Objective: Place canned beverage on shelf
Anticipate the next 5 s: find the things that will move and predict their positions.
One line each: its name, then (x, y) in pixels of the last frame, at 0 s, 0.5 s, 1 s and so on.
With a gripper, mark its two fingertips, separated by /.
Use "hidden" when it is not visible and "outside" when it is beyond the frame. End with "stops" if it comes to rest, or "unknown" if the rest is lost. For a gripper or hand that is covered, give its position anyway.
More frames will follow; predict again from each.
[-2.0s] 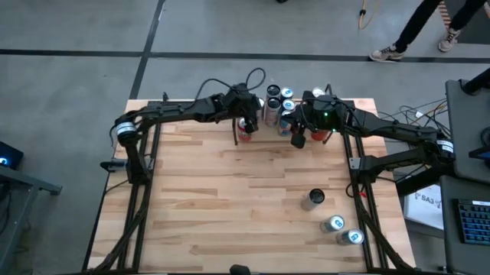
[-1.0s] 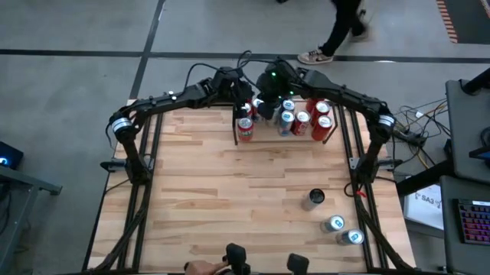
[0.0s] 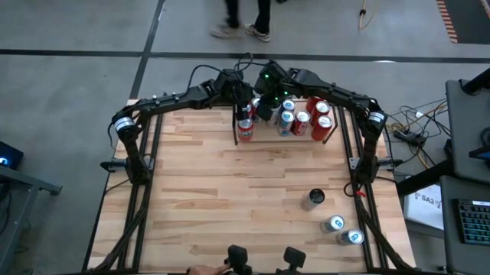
robot's left gripper: (254, 97)/(254, 97) (253, 101)/(253, 102) (253, 104)/(253, 104) (255, 103)/(255, 103) (254, 101)/(254, 101) (254, 102)/(254, 102) (255, 103)/(255, 103) (256, 101)/(256, 101) (252, 106)/(252, 106) (255, 105)/(255, 105) (256, 107)/(256, 107)
robot's right gripper: (259, 102)/(259, 102) (260, 102)/(260, 102) (261, 101)/(261, 101) (261, 99)/(261, 99) (260, 102)/(260, 102) (260, 103)/(260, 103) (260, 101)/(260, 101) (262, 98)/(262, 98) (274, 95)/(274, 95) stops

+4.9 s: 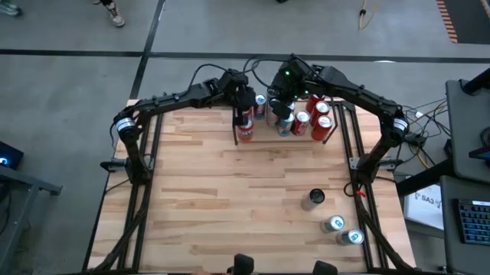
robot's left gripper: (256, 105)/(256, 105) (260, 111)/(260, 111) (259, 107)/(259, 107) (257, 104)/(257, 104) (258, 102)/(258, 102) (256, 106)/(256, 106) (244, 136)/(244, 136) (232, 141)/(232, 141) (229, 143)/(229, 143) stops
robot's right gripper: (276, 97)/(276, 97) (276, 97)/(276, 97) (276, 97)/(276, 97) (276, 97)/(276, 97) (276, 98)/(276, 98) (274, 110)/(274, 110) (268, 153)/(268, 153) (303, 185)/(303, 185) (306, 190)/(306, 190) (299, 192)/(312, 187) (299, 197)/(317, 190)

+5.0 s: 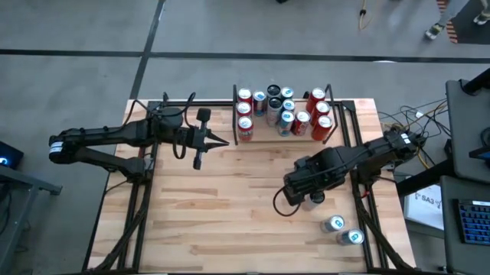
silver can with black lid: (312, 200) (312, 200) (312, 200) (312, 200) (311, 199) (285, 173) (271, 164) (262, 158) (260, 159) (256, 163) (252, 167)
robot's left gripper: (229, 143)/(229, 143) (229, 144)/(229, 144) (229, 144)/(229, 144) (229, 144)/(229, 144) (229, 144)/(229, 144) (230, 148)/(230, 148) (246, 163)/(246, 163) (254, 154)/(256, 165) (256, 148)/(259, 167) (256, 150)/(259, 161) (261, 160)/(258, 173)
robot's right gripper: (299, 197)/(317, 190) (312, 197)/(329, 190) (307, 200)/(324, 194) (307, 202)/(324, 197) (309, 202)/(322, 199) (285, 180)/(296, 175) (270, 166)/(278, 157) (269, 166)/(277, 157) (263, 164)/(270, 155) (261, 165)/(269, 154) (266, 162)/(271, 145)

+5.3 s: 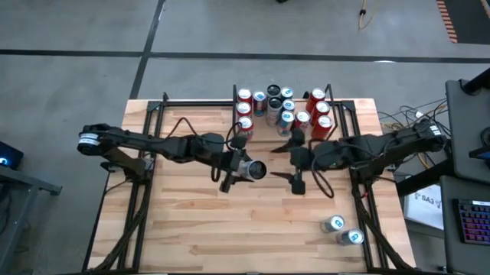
silver can with black lid: (250, 170) (254, 164) (255, 160) (261, 155) (273, 138) (269, 128) stops
robot's left gripper: (258, 166)/(254, 179) (260, 160)/(256, 173) (261, 158)/(258, 171) (259, 145)/(257, 166) (247, 120)/(249, 139) (236, 111)/(239, 128) (225, 93)/(231, 110) (226, 91)/(232, 107) stops
robot's right gripper: (271, 171)/(271, 152) (259, 175)/(260, 156) (247, 168)/(249, 153) (253, 162)/(256, 147) (264, 140)/(271, 129) (260, 125)/(270, 119) (259, 126)/(269, 120) (262, 123)/(271, 119) stops

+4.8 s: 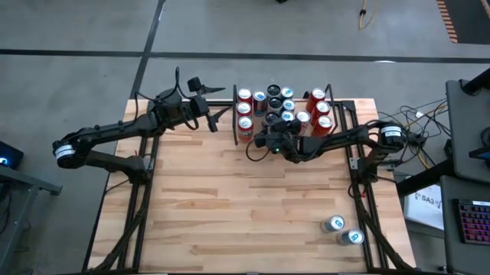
robot's right gripper: (263, 122)/(275, 117) (264, 120)/(277, 115) (265, 116)/(278, 111) (266, 113)/(280, 108) (268, 110)/(281, 105) (261, 122)/(266, 118) (276, 118)/(276, 118) (275, 117)/(275, 117) (275, 117)/(275, 117) (277, 115)/(277, 115) (276, 112)/(276, 112)

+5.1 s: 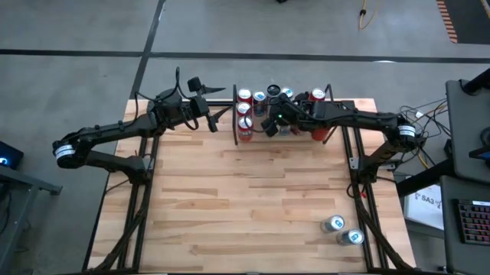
robot's left gripper: (226, 89)/(231, 105) (226, 89)/(231, 105) (226, 89)/(231, 105) (226, 89)/(231, 105) (226, 89)/(231, 105) (230, 97)/(234, 114) (234, 112)/(233, 128) (235, 137)/(228, 152) stops
robot's right gripper: (275, 111)/(276, 111) (287, 114)/(287, 114) (291, 118)/(291, 118) (293, 120)/(293, 120) (291, 115)/(291, 115) (280, 153)/(280, 153) (311, 218)/(311, 218) (336, 228)/(336, 228) (337, 226)/(338, 225) (331, 226)/(345, 223) (331, 223)/(347, 218)

